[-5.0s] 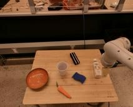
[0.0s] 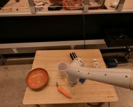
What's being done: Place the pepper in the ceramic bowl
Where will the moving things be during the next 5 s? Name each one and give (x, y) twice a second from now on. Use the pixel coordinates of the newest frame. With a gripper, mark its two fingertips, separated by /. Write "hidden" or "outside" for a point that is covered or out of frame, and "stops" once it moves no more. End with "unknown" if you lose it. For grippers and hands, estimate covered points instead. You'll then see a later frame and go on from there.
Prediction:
robot's right gripper: (73, 95)/(67, 80) (72, 95)/(68, 80) (72, 96)/(68, 81) (72, 97)/(69, 82) (72, 98)/(69, 83) stops

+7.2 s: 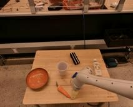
orange toy carrot: (64, 92) (64, 92) (63, 91) (63, 90) (63, 90) (63, 90) (63, 90) (62, 91) (62, 91) (62, 89) (60, 85)
robot's right gripper: (72, 98)/(70, 84) (72, 98)/(70, 84) (71, 96)/(70, 86) (72, 97)/(70, 84) (72, 99)/(70, 84) (65, 101)/(62, 85) (64, 100)/(62, 84) (63, 96)/(63, 88) (63, 93)/(63, 91) (63, 89)/(63, 89) (62, 87)/(62, 86)

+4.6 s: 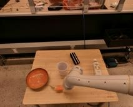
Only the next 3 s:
orange toy carrot: (62, 89) (59, 84) (55, 82) (50, 79) (46, 78) (43, 77) (40, 76)
robot's right gripper: (63, 89)/(63, 88) (61, 86)/(61, 85) (57, 83)/(57, 82) (53, 81)/(53, 80) (48, 79)/(48, 78) (46, 78)/(46, 77) (42, 77)/(42, 76)

